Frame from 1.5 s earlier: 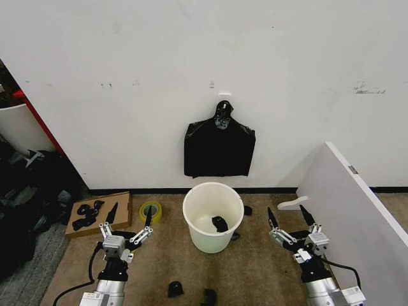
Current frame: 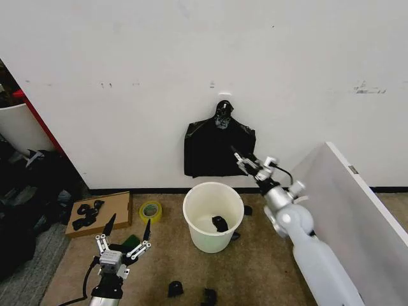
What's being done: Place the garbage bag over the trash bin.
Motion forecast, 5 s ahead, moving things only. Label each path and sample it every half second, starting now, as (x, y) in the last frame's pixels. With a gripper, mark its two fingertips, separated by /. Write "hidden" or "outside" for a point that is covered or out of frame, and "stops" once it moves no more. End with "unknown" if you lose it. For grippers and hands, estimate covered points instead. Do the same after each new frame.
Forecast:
black garbage bag: (219, 145) (219, 145) (219, 145) (219, 145) (219, 145) (219, 145) (218, 146) (218, 147) (222, 154) (222, 161) (221, 165)
robot's right gripper: (255, 153)/(242, 152) (235, 133)/(222, 133) (228, 125)/(214, 127) (228, 122)/(214, 124) (227, 121)/(215, 122) (223, 122)/(219, 122) (222, 130)/(222, 130) (219, 166)/(219, 166) (217, 193)/(217, 193) (217, 214)/(217, 214) (216, 221)/(216, 221)

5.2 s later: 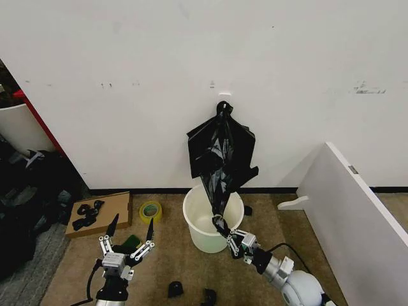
black garbage bag: (221, 166) (221, 167) (220, 168) (219, 165) (221, 161) (221, 160) (223, 160) (224, 160) (225, 160) (224, 158) (216, 155)
robot's left gripper: (119, 215)/(150, 219) (119, 216)/(151, 219) (120, 215)/(152, 219) (125, 205)/(156, 211) (161, 174)/(185, 188) (196, 156)/(217, 170) (206, 156)/(226, 169) (211, 161)/(223, 167) (216, 163)/(227, 169) (221, 164)/(221, 164) (208, 152)/(208, 152)
robot's right gripper: (216, 225)/(216, 225) (217, 227)/(216, 227) (216, 231)/(216, 231) (219, 222)/(218, 222) (218, 209)/(218, 209) (220, 207)/(220, 207) (224, 206)/(224, 206) (226, 206)/(226, 206) (227, 206)/(227, 206) (227, 206)/(227, 206) (227, 201)/(225, 203)

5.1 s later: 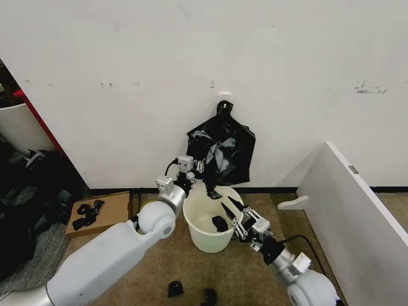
black garbage bag: (214, 154) (203, 157) (207, 157) (205, 159) (205, 158) (206, 158) (207, 168) (209, 181) (209, 192) (205, 186) (211, 187)
robot's left gripper: (205, 151)/(205, 151) (201, 154)/(201, 154) (197, 156)/(197, 156) (197, 157)/(197, 157) (195, 157)/(195, 157) (178, 153)/(178, 153) (173, 170)/(173, 170) (177, 180)/(177, 180) (176, 171)/(176, 171) (173, 169)/(173, 169) (182, 170)/(182, 170)
robot's right gripper: (230, 200)/(224, 204) (246, 168)/(228, 176) (230, 158)/(209, 168) (217, 161)/(207, 166) (211, 162)/(211, 162) (231, 156)/(230, 156) (234, 177)/(234, 177) (234, 182)/(234, 182) (234, 179)/(233, 179) (230, 166)/(230, 166) (239, 171)/(239, 171)

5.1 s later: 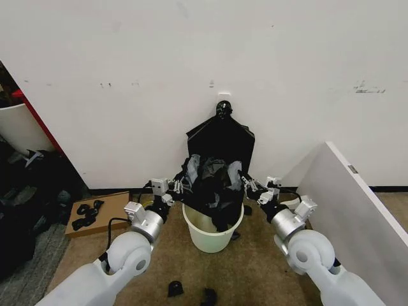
black garbage bag: (212, 187) (215, 193) (214, 201) (213, 202) (214, 204) (214, 208) (213, 212) (211, 217) (209, 220) stops
robot's left gripper: (184, 170)/(184, 170) (189, 177)/(189, 177) (196, 190)/(197, 190) (181, 198)/(181, 198) (177, 211)/(177, 211) (173, 218)/(173, 218) (171, 224)/(171, 224) (168, 231)/(168, 231) (165, 235)/(166, 235) (163, 229)/(164, 229) (156, 230)/(172, 230)
robot's right gripper: (240, 170)/(240, 170) (244, 179)/(244, 179) (241, 194)/(241, 194) (251, 208)/(251, 208) (255, 215)/(255, 215) (255, 224)/(255, 224) (255, 231)/(255, 231) (256, 238)/(256, 238) (253, 236)/(253, 236) (251, 232)/(249, 232) (260, 233)/(246, 236)

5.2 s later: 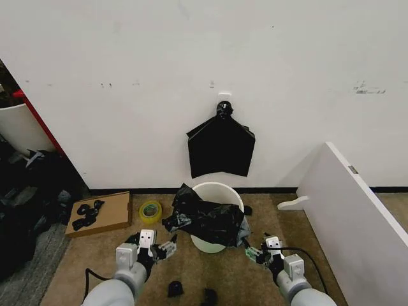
robot's left gripper: (155, 234)/(176, 235) (169, 238)/(194, 245) (177, 221)/(199, 236) (201, 214)/(221, 226) (218, 213)/(237, 226) (221, 214)/(240, 226) (215, 212)/(232, 222) (211, 215)/(228, 224) (209, 210)/(227, 219) (202, 217)/(221, 229) (186, 207)/(208, 220)
robot's right gripper: (265, 234)/(245, 238) (269, 236)/(245, 240) (265, 234)/(242, 238) (264, 229)/(240, 234) (266, 230)/(242, 235) (267, 232)/(242, 237) (270, 232)/(244, 238) (276, 225)/(249, 229) (280, 218)/(252, 220) (276, 217)/(249, 219) (284, 201)/(258, 202)

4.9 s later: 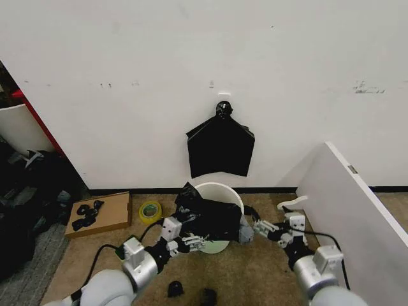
black garbage bag: (208, 217) (209, 217) (210, 217) (210, 217) (210, 217) (215, 221) (214, 208) (217, 206) (214, 208) (211, 210) (208, 212)
white trash bin: (213, 217) (213, 217) (213, 217) (214, 217) (214, 217) (215, 220) (220, 208) (227, 208) (227, 211) (223, 215) (219, 220)
robot's left gripper: (190, 211)/(211, 224) (175, 220)/(198, 227) (145, 223)/(169, 226) (136, 232)/(160, 233) (136, 229)/(161, 230) (141, 231)/(166, 233) (143, 232)/(167, 234) (152, 229)/(176, 232) (153, 227)/(178, 230) (147, 226)/(171, 229) (146, 226)/(171, 229)
robot's right gripper: (281, 206)/(254, 207) (281, 193)/(261, 196) (250, 184)/(234, 187) (239, 189)/(225, 195) (234, 193)/(228, 196) (232, 196)/(231, 196) (236, 188)/(235, 189) (253, 192)/(253, 192) (254, 205)/(253, 204) (249, 217)/(249, 217) (242, 221)/(242, 221)

